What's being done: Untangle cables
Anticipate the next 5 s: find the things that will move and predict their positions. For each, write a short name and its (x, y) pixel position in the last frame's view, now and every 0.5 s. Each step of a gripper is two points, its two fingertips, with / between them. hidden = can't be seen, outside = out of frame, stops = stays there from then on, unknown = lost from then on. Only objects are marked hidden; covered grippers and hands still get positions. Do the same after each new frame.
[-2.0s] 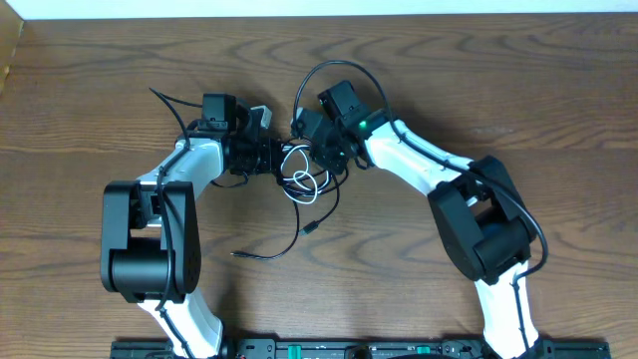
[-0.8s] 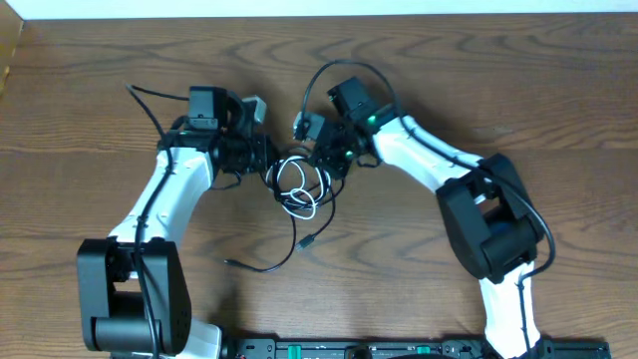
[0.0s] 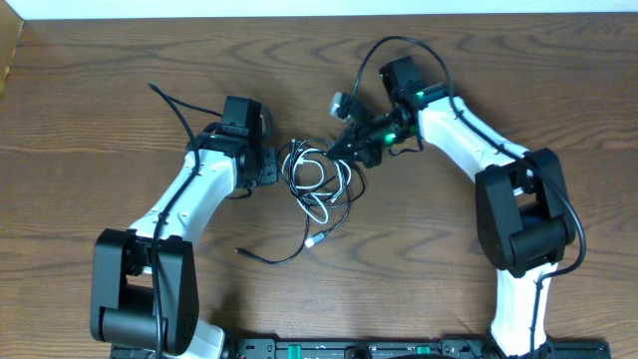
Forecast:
robot's left gripper: (260, 172)/(271, 171) (299, 172)/(309, 174) (297, 165)/(308, 168) (267, 177)/(282, 178) (277, 176)/(287, 175) (284, 179)/(297, 176) (293, 192)/(295, 191) (297, 135)/(299, 135) (282, 154)/(300, 154) (243, 173)/(261, 164) (229, 181)/(248, 167)
robot's right gripper: (330, 153)/(330, 153) (333, 150)/(333, 150) (329, 147)/(329, 147) (337, 123)/(337, 123) (349, 116)/(349, 116) (333, 136)/(335, 135) (340, 135)/(343, 132) (373, 120)/(373, 120) (378, 115)/(389, 115) (330, 149)/(339, 145) (297, 182)/(306, 175)

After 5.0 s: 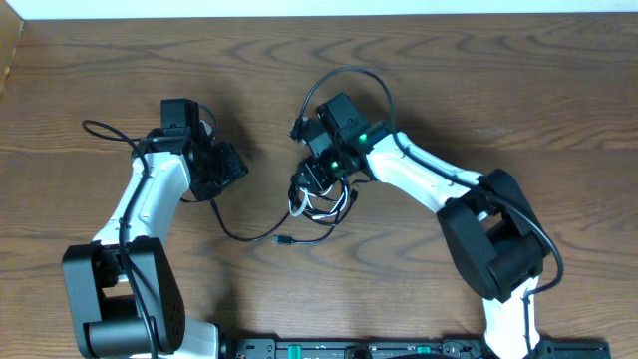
black cable: (310, 202) (310, 203) (309, 205) (309, 204) (309, 192) (310, 179) (312, 174) (300, 177) (278, 178) (302, 151) (312, 148)
white cable: (320, 194) (319, 196) (318, 198) (318, 197) (318, 182) (318, 167) (321, 162) (313, 163) (292, 165) (306, 150) (316, 149)
robot's left gripper: (229, 181)/(248, 167) (229, 182)/(249, 167) (229, 182)/(249, 167) (229, 182)/(249, 167) (249, 165)/(273, 154) (279, 147)/(293, 145) (295, 149)/(306, 150) (290, 165)/(291, 165) (271, 160)/(272, 160) (294, 138)/(294, 139) (309, 143)/(310, 144)
robot's right gripper: (297, 182)/(306, 175) (301, 197)/(310, 192) (295, 192)/(301, 188) (297, 199)/(301, 197) (301, 158)/(301, 158) (303, 148)/(303, 148) (303, 150)/(303, 150) (317, 134)/(317, 134) (345, 138)/(345, 138) (353, 98)/(355, 98) (357, 92)/(357, 92)

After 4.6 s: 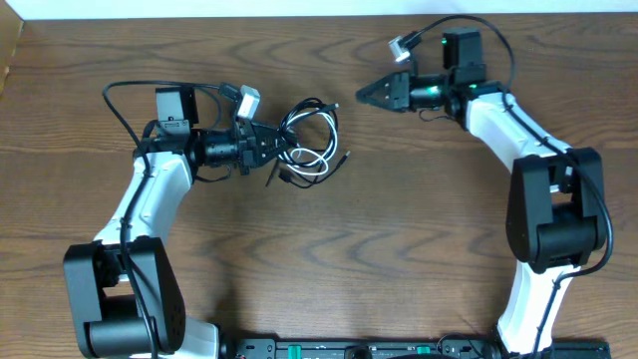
black cable: (309, 145) (312, 148) (313, 151) (311, 151) (304, 155) (299, 161) (318, 158) (322, 162) (318, 162) (313, 162) (310, 163)
white cable: (311, 147) (317, 150) (320, 152) (318, 153) (309, 155) (303, 157) (327, 160) (327, 163) (324, 163) (321, 162) (319, 162)
robot's left gripper: (296, 138)/(297, 139) (309, 142)/(309, 143) (308, 142)/(308, 143) (307, 141)/(307, 142) (304, 136)/(305, 137) (308, 134)/(310, 135) (330, 141)/(330, 142) (328, 143)/(328, 144) (324, 142)/(325, 142) stops
robot's right gripper: (359, 94)/(360, 95) (356, 94)/(356, 94) (343, 103)/(343, 103) (334, 109)/(334, 109) (334, 123)/(334, 123) (322, 138)/(322, 138) (356, 115)/(356, 115) (358, 115)/(358, 115) (361, 117)/(361, 117) (347, 130)/(347, 130) (340, 141)/(340, 141)

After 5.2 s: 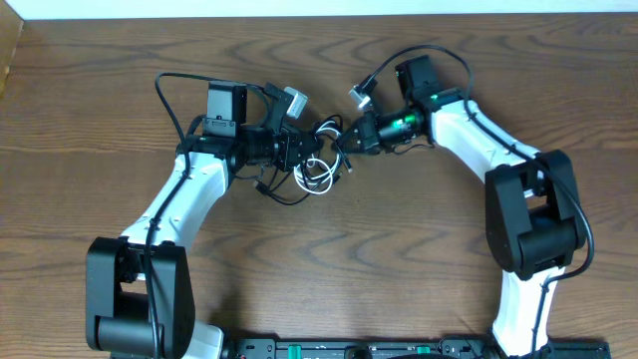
black cable: (309, 163) (305, 163) (301, 157) (299, 162) (291, 165) (278, 181) (247, 198) (262, 190) (290, 176) (318, 163) (322, 164)
white cable: (318, 163) (317, 165) (320, 157) (318, 159) (311, 163) (287, 167) (256, 172) (271, 168) (297, 161) (324, 154) (328, 155)
robot's left gripper: (322, 141)/(323, 142) (325, 143)/(327, 144) (324, 145)/(325, 146) (326, 152)/(327, 152) (315, 153)/(316, 153) (256, 175)/(257, 175) (225, 182)/(226, 181) (223, 165)/(228, 163) (285, 160)/(286, 160) (309, 144)/(310, 145) (319, 137)/(320, 138)
robot's right gripper: (332, 148)/(332, 148) (329, 156)/(329, 156) (311, 134)/(311, 134) (299, 139)/(299, 139) (287, 133)/(287, 133) (303, 141)/(303, 141) (327, 140)/(327, 140) (393, 142)/(395, 141) (363, 121)/(372, 119) (349, 131)/(352, 125) (336, 137)/(337, 131)

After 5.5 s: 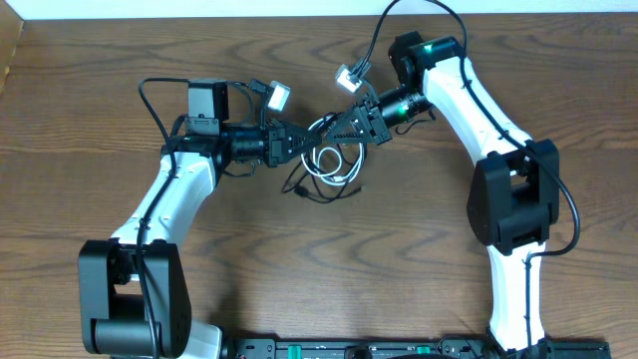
black cable: (327, 165) (329, 164) (332, 162) (337, 160) (344, 154) (348, 144) (345, 143) (343, 142) (341, 134) (331, 107) (329, 89)
white cable: (333, 156) (333, 154) (335, 153) (337, 153) (340, 150) (346, 142) (346, 139) (347, 137) (343, 128) (332, 104) (330, 86)
robot's left gripper: (320, 137)/(320, 138) (320, 138)/(321, 138) (324, 142)/(324, 142) (324, 140)/(324, 141) (314, 132)/(323, 135) (306, 117)/(320, 118) (325, 133)/(344, 133) (341, 132)/(343, 132) (317, 156)/(342, 154) (318, 149)/(332, 152) (333, 155)/(351, 164)
robot's right gripper: (329, 137)/(329, 137) (353, 124)/(353, 118) (374, 116)/(375, 108) (355, 131)/(355, 130) (363, 126)/(363, 126) (363, 118)/(363, 118) (361, 111)/(361, 111) (354, 116)/(354, 116) (352, 108)/(352, 108) (349, 76)/(349, 76) (348, 67)/(348, 67)

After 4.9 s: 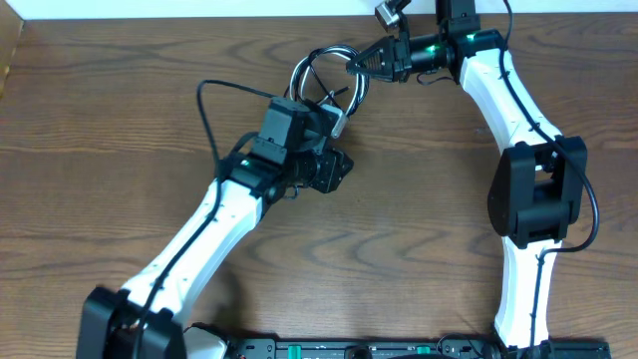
black cable: (329, 89) (330, 90) (334, 88) (337, 88) (341, 87) (353, 96) (369, 127) (379, 154) stops
white cable: (330, 86) (330, 88) (334, 86) (337, 87) (341, 90) (351, 90) (366, 109) (374, 135) (376, 142) stops
robot's left gripper: (335, 156)/(353, 164) (324, 144)/(344, 153) (320, 133)/(344, 144) (335, 138)/(337, 139) (332, 122)/(333, 123) (339, 127)/(340, 128) (345, 129)/(347, 129) (353, 145)/(354, 145) stops
robot's right gripper: (348, 67)/(348, 67) (349, 67)/(349, 67) (355, 64)/(355, 64) (355, 64)/(355, 64) (355, 64)/(355, 64) (346, 68)/(345, 72) (347, 88)/(352, 95) (345, 127)/(362, 129) (378, 118)/(400, 127) (395, 97)/(409, 106) (391, 98)/(397, 103)

